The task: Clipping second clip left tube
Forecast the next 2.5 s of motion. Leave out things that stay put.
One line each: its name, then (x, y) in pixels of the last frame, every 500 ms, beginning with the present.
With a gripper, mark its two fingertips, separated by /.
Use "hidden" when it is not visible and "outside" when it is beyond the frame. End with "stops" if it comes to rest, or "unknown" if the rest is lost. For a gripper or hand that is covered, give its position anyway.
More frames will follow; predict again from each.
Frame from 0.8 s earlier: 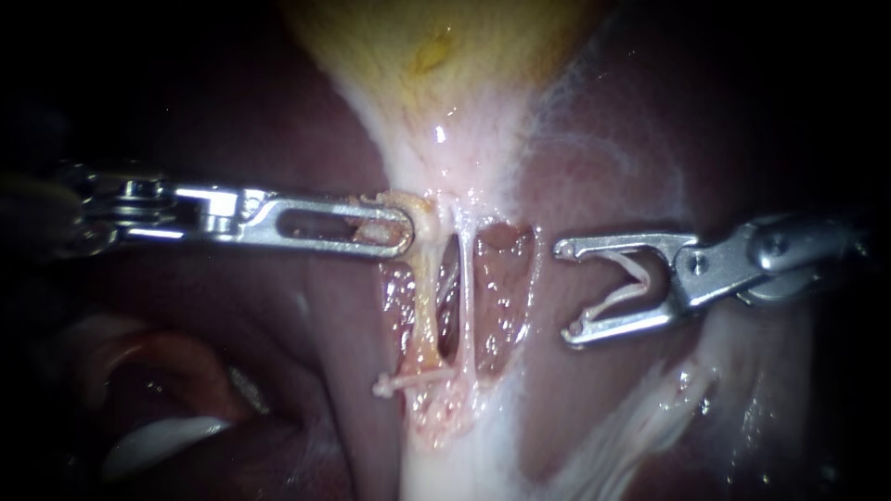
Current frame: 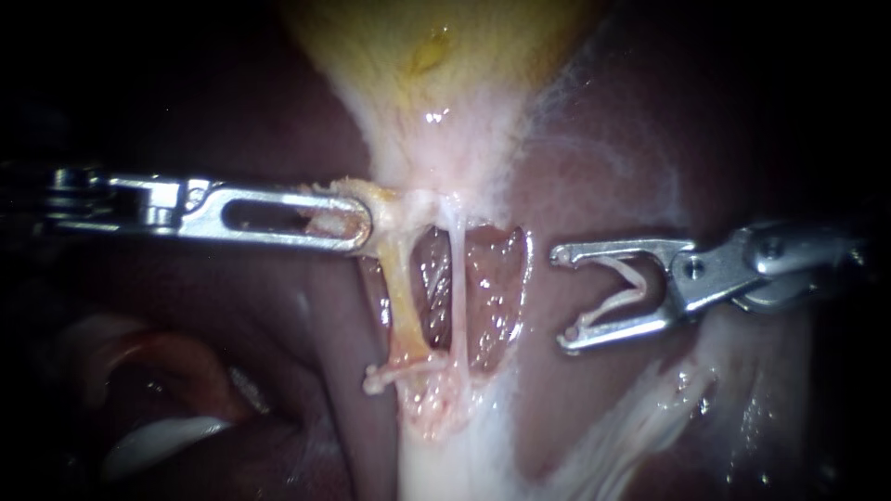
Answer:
white surgical clip: (608, 292) (525, 311) (450, 333) (416, 346) (400, 354) (400, 359)
right gripper: (553, 256)/(561, 344) (479, 280)/(481, 359) (414, 305)/(406, 377) (376, 323)/(371, 385) (356, 340)/(355, 384) (358, 356)/(355, 374)

